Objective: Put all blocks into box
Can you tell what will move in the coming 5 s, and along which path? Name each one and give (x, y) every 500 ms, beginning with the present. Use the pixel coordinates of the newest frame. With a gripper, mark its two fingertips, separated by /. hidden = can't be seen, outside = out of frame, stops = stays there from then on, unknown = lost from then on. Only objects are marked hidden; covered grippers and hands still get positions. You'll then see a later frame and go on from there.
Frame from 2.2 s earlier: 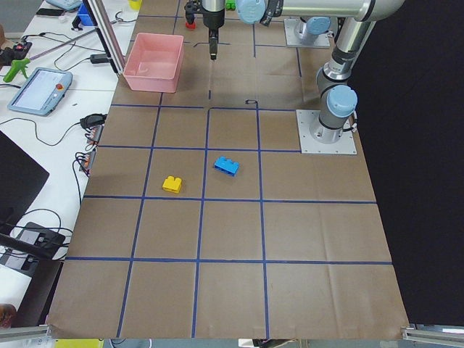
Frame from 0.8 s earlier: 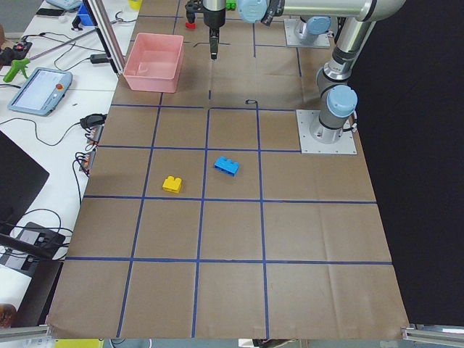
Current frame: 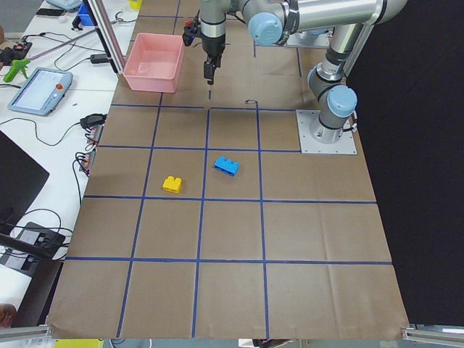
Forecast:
robot's left gripper: (211, 84)/(218, 68) (222, 124)/(231, 106) (227, 141)/(236, 122) (221, 153)/(230, 135) (215, 162)/(223, 144) (213, 170)/(220, 153) (217, 173)/(224, 157) (218, 172)/(225, 157) (218, 173)/(225, 157) (218, 173)/(226, 158) (220, 175)/(226, 164)
robot's right gripper: outside outside outside outside outside outside (226, 4)/outside (229, 6)/outside stops

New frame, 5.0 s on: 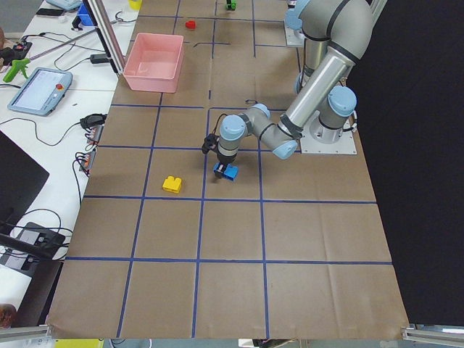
blue block: (225, 170) (220, 168) (212, 156) (196, 126) (181, 95) (171, 71) (162, 56) (158, 60) (161, 71) (162, 78) (162, 78)
robot's left gripper: (220, 175)/(226, 164) (219, 175)/(225, 165) (204, 163)/(212, 154) (182, 131)/(191, 122) (174, 100)/(181, 90) (167, 74)/(172, 65) (160, 58)/(162, 50) (154, 63)/(156, 54) (149, 62)/(151, 49) (142, 69)/(146, 55) (142, 100)/(150, 85)
robot's right gripper: (231, 8)/(231, 0) (231, 8)/(231, 2) (231, 2)/outside outside outside outside outside outside (171, 8)/(177, 5) (167, 13)/(174, 10) (162, 32)/(169, 29)

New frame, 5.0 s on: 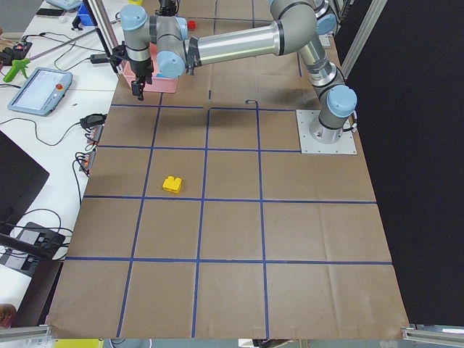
yellow block: (172, 185) (172, 185) (172, 185) (172, 185) (172, 185) (172, 185) (172, 185) (172, 185) (168, 182) (161, 167) (146, 128)
green block: hidden hidden (160, 39) (158, 48) (157, 56) (156, 62) (156, 62) (156, 62) (156, 62) (156, 62) hidden
robot's left gripper: (142, 100)/(150, 85) (157, 142)/(166, 125) (174, 183)/(181, 164) (175, 189)/(182, 171) (170, 189)/(177, 171) (170, 191)/(177, 173) (171, 192)/(178, 174) (172, 191)/(177, 176) (171, 190)/(176, 178) (161, 178)/(167, 166) (145, 134)/(151, 123)
robot's right gripper: (162, 32)/(169, 29) (160, 40)/(167, 36) (154, 40)/(161, 37) (153, 36)/(163, 31) (159, 19)/(169, 13) (183, 10)/(191, 2) (199, 16)/(204, 7) (199, 15)/(203, 6) (193, 18)/(195, 9) (193, 23)/(195, 14) (193, 27)/(194, 18)

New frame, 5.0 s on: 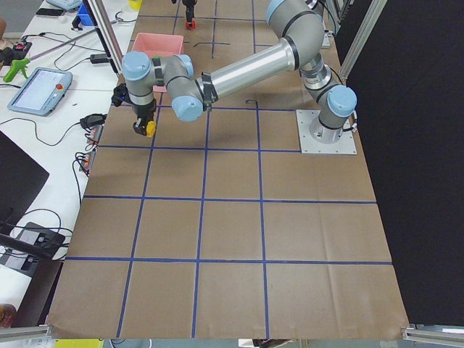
yellow block: (146, 128) (150, 100) (153, 72) (154, 68) (152, 70) stops
red block: (190, 25) hidden hidden (192, 22) hidden hidden hidden (141, 12) (151, 28) (162, 44) (162, 53)
robot's left gripper: (145, 134)/(151, 123) (150, 85)/(151, 75) (155, 69)/(154, 60) (155, 68)/(154, 59) (150, 66)/(151, 53) (155, 65)/(158, 50) (189, 63)/(192, 48) (206, 60)/(210, 45) stops
robot's right gripper: (193, 27)/(194, 18) (193, 28)/(195, 20) (195, 28)/(196, 23) (196, 26)/(196, 22) (195, 16)/(195, 13) (181, 1)/outside (161, 2)/outside (145, 18)/(148, 15) (154, 42)/(156, 39) (166, 48)/(168, 45) (159, 39)/(166, 32)

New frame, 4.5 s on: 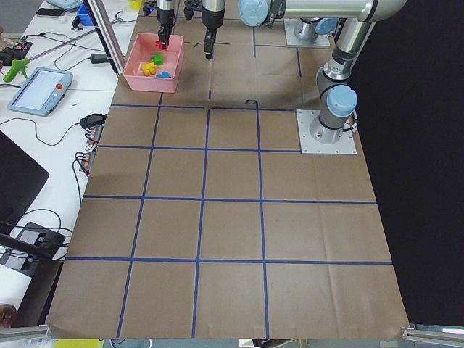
red block: (162, 44) (162, 53) (163, 62) (164, 68) stops
robot's right gripper: (166, 48)/(168, 45) (159, 39)/(166, 32) (166, 12)/(173, 5) outside outside outside outside outside outside stops

